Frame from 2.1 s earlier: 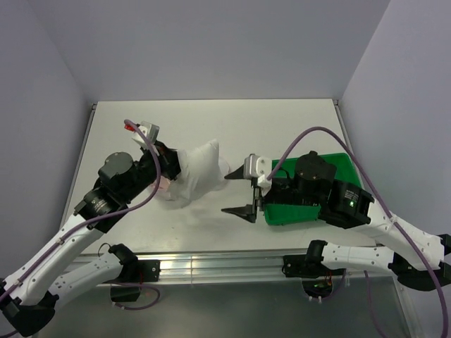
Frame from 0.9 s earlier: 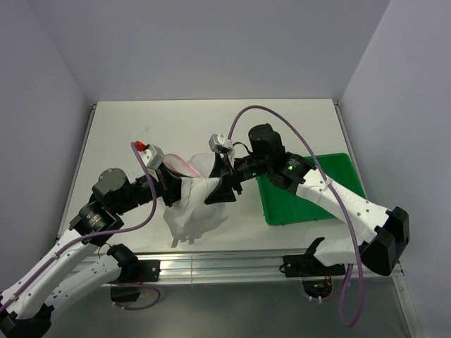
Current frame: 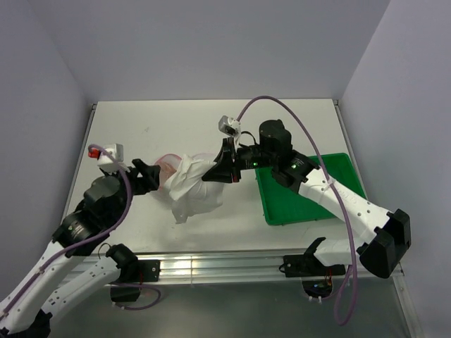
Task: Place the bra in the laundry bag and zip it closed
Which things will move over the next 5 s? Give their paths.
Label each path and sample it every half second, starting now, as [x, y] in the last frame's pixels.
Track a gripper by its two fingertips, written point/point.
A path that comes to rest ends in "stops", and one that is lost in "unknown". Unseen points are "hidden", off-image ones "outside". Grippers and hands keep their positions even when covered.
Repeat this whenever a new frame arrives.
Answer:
white bra: [193, 186] [201, 163] [202, 150] [199, 146] [193, 153] [186, 160] [183, 162] [182, 167] [181, 174] [176, 175] [178, 182]
robot's left gripper: [139, 168]/[159, 165] [135, 167]/[154, 160] [144, 168]/[161, 162] [154, 169]/[156, 168] [156, 170]/[156, 170] [157, 169]/[157, 169] [156, 170]/[156, 170] [156, 170]/[156, 170] [157, 169]/[157, 169] [162, 164]/[162, 164] [166, 174]/[166, 174]
robot's right gripper: [202, 177]/[202, 175] [210, 157]/[211, 155] [213, 142]/[214, 141] [209, 137]/[211, 136] [201, 146]/[203, 146] [192, 151]/[194, 151] [188, 149]/[189, 148] [191, 156]/[192, 156] [189, 168]/[190, 167] [170, 179]/[171, 178] [170, 177]/[174, 176]

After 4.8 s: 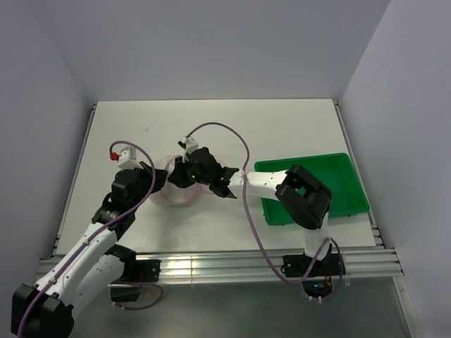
white bra: [178, 182] [179, 182] [178, 182] [178, 182] [178, 181] [185, 177] [185, 181] stops
white mesh laundry bag with pink trim: [187, 180] [187, 180] [188, 180] [187, 180] [187, 180] [197, 170] [189, 173] [186, 178] stops
robot's right gripper: [169, 179]/[170, 179] [173, 180]/[192, 174] [209, 166]/[222, 164] [224, 175]/[236, 174] [229, 176]/[229, 176] [241, 155]/[241, 155] [229, 158]/[229, 158] [163, 185]/[179, 174] [216, 156]/[228, 156] [201, 156]/[214, 164] [209, 163]/[209, 163]

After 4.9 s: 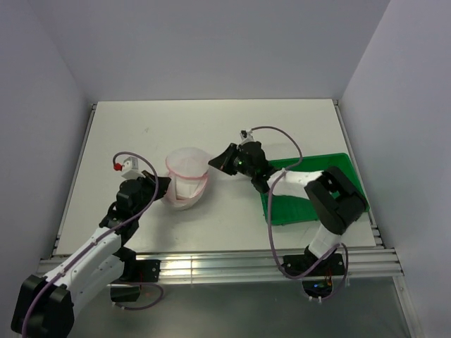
white bra: [187, 184] [185, 184] [184, 184] [184, 184] [182, 183] [179, 181] [175, 181] [172, 181] [172, 182] [173, 182] [177, 176]
white mesh laundry bag with pink trim: [187, 179] [186, 178] [187, 179] [187, 179] [184, 178] [178, 178] [174, 179] [171, 181] [170, 181] [171, 181] [176, 176]
robot's left gripper: [169, 178]/[169, 178] [167, 166]/[167, 166] [154, 173]/[167, 166] [170, 174]/[179, 169] [176, 165]/[176, 165] [169, 179]/[169, 179] [161, 181]/[161, 181] [157, 185]/[157, 185] [157, 186]/[157, 186] [149, 188]/[161, 177] [176, 190]/[180, 189]
robot's right gripper: [209, 163]/[209, 163] [207, 176]/[207, 176] [208, 182]/[208, 182] [209, 182]/[209, 182] [207, 182]/[217, 182] [193, 188]/[206, 192] [186, 185]/[197, 190] [184, 180]/[194, 185] [183, 179]/[193, 185] [187, 179]/[187, 179] [191, 175]/[191, 175]

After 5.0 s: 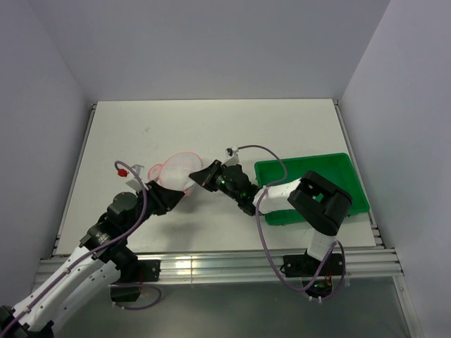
robot's left gripper: [178, 193]/[182, 192] [190, 202]/[197, 198] [190, 195]/[194, 193] [188, 197]/[192, 194] [192, 199]/[195, 196] [192, 198]/[195, 194] [191, 199]/[195, 194] [191, 200]/[195, 196] [192, 198]/[195, 196] [193, 199]/[197, 194] [196, 202]/[200, 197]

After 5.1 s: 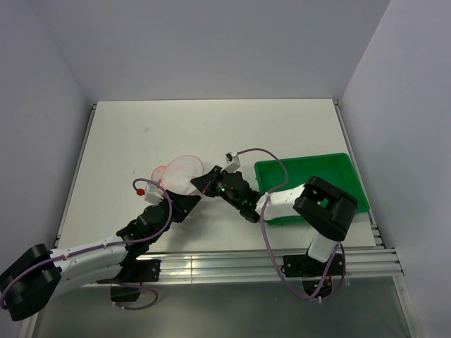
robot's left gripper: [196, 200]/[199, 196] [195, 199]/[198, 195] [194, 200]/[198, 196] [195, 200]/[199, 195] [196, 200]/[200, 196] [195, 198]/[198, 195] [194, 195]/[194, 195] [190, 195]/[190, 195] [194, 197]/[197, 196] stops
robot's right gripper: [193, 180]/[193, 180] [193, 181]/[193, 181] [193, 181]/[193, 181] [194, 181]/[194, 181] [194, 181]/[194, 181] [194, 181]/[194, 181] [194, 180]/[194, 180] [201, 175]/[201, 175] stops

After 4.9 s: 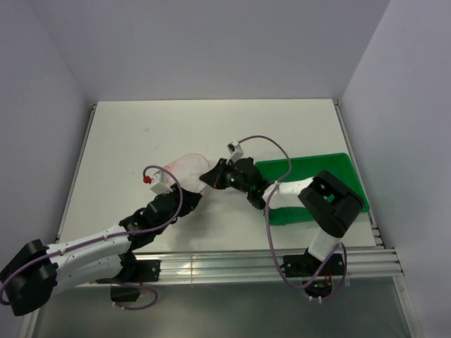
white bra: [187, 175] [187, 175] [187, 175] [183, 174] [184, 171] [183, 172] [185, 172] [183, 170] stops
white mesh laundry bag with pink trim: [187, 175] [186, 175] [186, 175] [182, 174] [183, 171] [183, 172] [184, 172] [182, 170] stops
robot's left gripper: [195, 197]/[200, 194] [195, 195]/[199, 193] [196, 193]/[196, 193] [192, 192]/[192, 192] [194, 187]/[194, 187] [192, 190]/[192, 190] [191, 190]/[191, 190] [177, 191]/[177, 191] [190, 189]/[190, 189] stops
robot's right gripper: [201, 178]/[201, 178] [200, 178]/[200, 178] [199, 178]/[199, 178] [195, 174]/[198, 174] [198, 186]/[210, 189] [195, 181]/[201, 184] [199, 180]/[199, 180] [200, 170]/[200, 170] [203, 176]/[216, 179] [193, 180]/[201, 183] [195, 178]/[195, 178]

